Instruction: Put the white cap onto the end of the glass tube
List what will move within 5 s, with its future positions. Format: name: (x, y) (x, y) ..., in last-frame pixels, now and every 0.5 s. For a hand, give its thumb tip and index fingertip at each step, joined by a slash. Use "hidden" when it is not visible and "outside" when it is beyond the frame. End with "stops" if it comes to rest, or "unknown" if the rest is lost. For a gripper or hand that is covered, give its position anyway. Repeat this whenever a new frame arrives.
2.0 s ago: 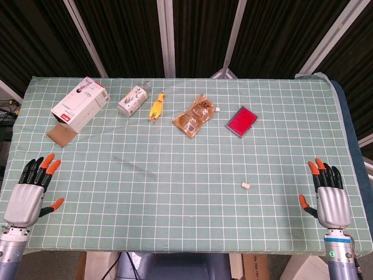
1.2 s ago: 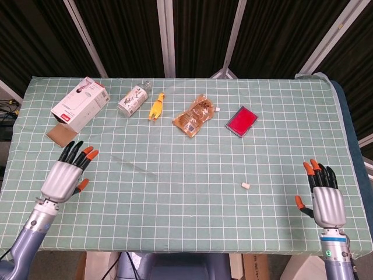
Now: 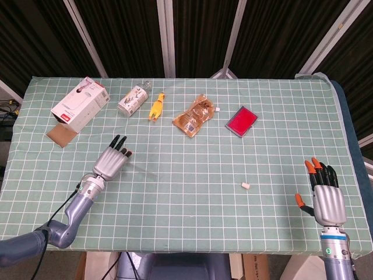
clear glass tube: (135, 166) (135, 166) (135, 166) (138, 164) (143, 161) (144, 154) (139, 146) (137, 145) (135, 143) (133, 142) (133, 141)
left robot hand: (123, 166)/(131, 153) (128, 169)/(136, 156) (128, 169)/(136, 156) (130, 167)/(136, 159) (134, 163)/(138, 156) (137, 157)/(140, 150) (132, 149)/(135, 142) (130, 148)/(133, 141) (128, 147)/(131, 140) stops
right robot hand: (297, 194)/(306, 161) (298, 194)/(307, 161) (297, 195)/(307, 162) (297, 194)/(307, 161) (297, 195)/(307, 162) (283, 190)/(284, 163) (258, 187)/(258, 172) (253, 190)/(254, 176) (247, 192)/(249, 179) (245, 190)/(247, 177) (246, 187)/(248, 176)

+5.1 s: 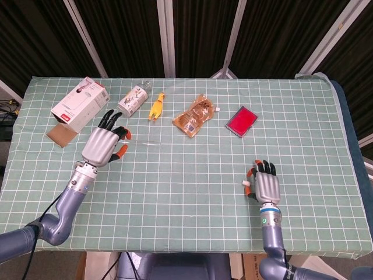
clear glass tube: (133, 141) (133, 141) (133, 141) (138, 145) (151, 150) (163, 151) (165, 149) (164, 147) (171, 150) (175, 151) (175, 152)
small white cap: (246, 183) (247, 182) (246, 183) (247, 177) (251, 159) (243, 138) (226, 139) (216, 142) (213, 143) (211, 144) (207, 145)
left robot hand: (126, 145)/(129, 138) (126, 145)/(129, 138) (126, 145)/(129, 139) (132, 148)/(134, 141) (146, 154)/(148, 147) (158, 156)/(159, 149) (159, 155)/(160, 148) (159, 153)/(160, 147) (165, 156)/(166, 149) (169, 157)/(170, 150) (169, 157)/(170, 150)
right robot hand: (247, 187)/(248, 176) (248, 186)/(250, 179) (248, 186)/(249, 180) (248, 181)/(250, 175) (252, 163)/(254, 156) (246, 143)/(246, 135) (230, 143)/(226, 135) (220, 146)/(216, 138) (218, 147)/(213, 140) (215, 148)/(211, 140) (212, 149)/(207, 141)

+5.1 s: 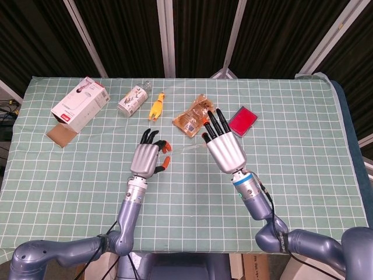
clear glass tube: (175, 152) (177, 152) (178, 153) (179, 154) (181, 154) (182, 155) (181, 153) (174, 154) (165, 159) (158, 163) (150, 166)
small white cap: (206, 145) (205, 145) (205, 146) (205, 146) (205, 148) (206, 149) (204, 148) (198, 152) (188, 164) (180, 168) (174, 170)
left robot hand: (169, 157)/(170, 150) (171, 158)/(172, 151) (171, 159)/(173, 152) (172, 159)/(173, 152) (174, 160)/(175, 153) (176, 160)/(177, 153) (175, 159)/(176, 152) (168, 157)/(169, 151) (157, 160)/(160, 154) (151, 164)/(153, 158) (143, 166)/(145, 161)
right robot hand: (211, 149)/(206, 141) (210, 149)/(205, 142) (210, 149)/(206, 142) (210, 150)/(206, 142) (209, 151)/(205, 143) (208, 153)/(204, 144) (210, 153)/(200, 136) (217, 150)/(202, 121) (224, 147)/(211, 116) stops

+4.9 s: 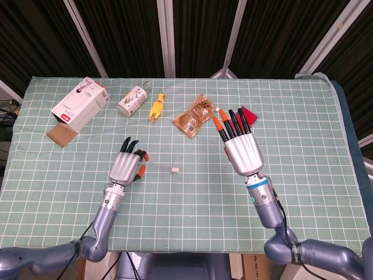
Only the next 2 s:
clear glass tube: (152, 165) (144, 168) (140, 171) (138, 173) (138, 173)
small white cap: (175, 170) (168, 171) (163, 173) stops
left robot hand: (145, 166)/(146, 160) (136, 169)/(138, 164) (131, 172)/(133, 167) (127, 177)/(130, 162) (125, 176)/(128, 147)
right robot hand: (226, 147)/(214, 117) (224, 149)/(212, 119) (223, 150)/(212, 121) (223, 152)/(212, 122) (228, 155)/(219, 125)

